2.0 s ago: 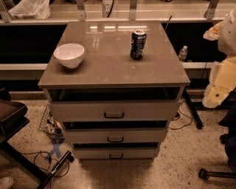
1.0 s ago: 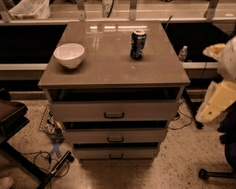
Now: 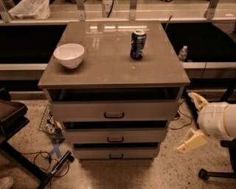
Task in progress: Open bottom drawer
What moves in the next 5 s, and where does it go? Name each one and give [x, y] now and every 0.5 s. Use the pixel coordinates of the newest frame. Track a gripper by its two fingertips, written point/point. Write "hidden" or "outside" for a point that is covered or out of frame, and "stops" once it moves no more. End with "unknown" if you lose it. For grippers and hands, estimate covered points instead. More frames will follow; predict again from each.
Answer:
robot gripper: [189, 94]/[177, 149] [185, 104]/[172, 154] [182, 111]/[169, 158] [178, 118]/[166, 163] [174, 125]/[163, 169] [170, 134]/[160, 175] [167, 141]/[159, 180] [168, 145]/[160, 184] [166, 147]/[159, 185] [161, 148]/[156, 184] [157, 148]/[153, 183]

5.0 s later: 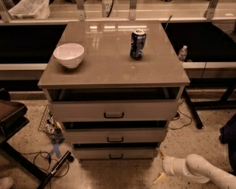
robot gripper: [157, 148]/[153, 183] [151, 148]/[148, 181] [147, 146]/[143, 178] [143, 144]/[140, 175] [142, 143]/[139, 173] [138, 145]/[136, 167] [137, 145]/[134, 160] [136, 146]/[134, 159] [136, 147]/[135, 159] [135, 148]/[135, 159] [134, 151]/[135, 159]

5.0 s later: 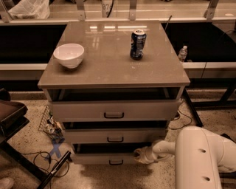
grey drawer with black handle: [116, 155] [116, 155] [116, 156] [115, 158] [115, 158] [115, 158] [115, 158] [115, 158] [115, 161] [115, 164] [115, 167]
robot gripper: [134, 151]/[135, 159] [134, 152]/[135, 159] [135, 155]/[135, 162] [135, 158]/[136, 165] [135, 158]/[135, 165] [137, 152]/[136, 172] [138, 147]/[137, 179] [137, 153]/[136, 176] [139, 160]/[138, 177] [140, 168]/[139, 179] [142, 175]/[141, 186]

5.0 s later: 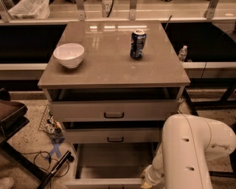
robot gripper: [142, 175]/[141, 186] [143, 177]/[143, 188] [143, 178]/[143, 188] [143, 179]/[144, 188] [142, 181]/[145, 188] [145, 176]/[146, 186] [145, 171]/[146, 179] [146, 166]/[147, 173] [142, 162]/[143, 166] [140, 163]/[141, 168] [140, 165]/[141, 170]

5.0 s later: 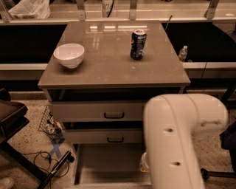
grey drawer with black handle: [115, 170] [115, 170] [115, 170] [115, 170] [115, 170] [115, 171] [115, 173] [115, 175] stops
robot gripper: [140, 165]/[141, 170] [145, 166]/[145, 171] [145, 166]/[145, 171] [140, 169]/[140, 174] [137, 175]/[138, 179] [137, 179]/[138, 183] [136, 184]/[138, 188] [137, 187]/[138, 188] [138, 188]/[140, 188] stops

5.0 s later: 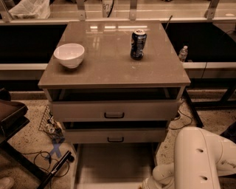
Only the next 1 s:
robot gripper: [138, 188]/[140, 188] [137, 186]/[139, 188] [135, 177]/[138, 188]

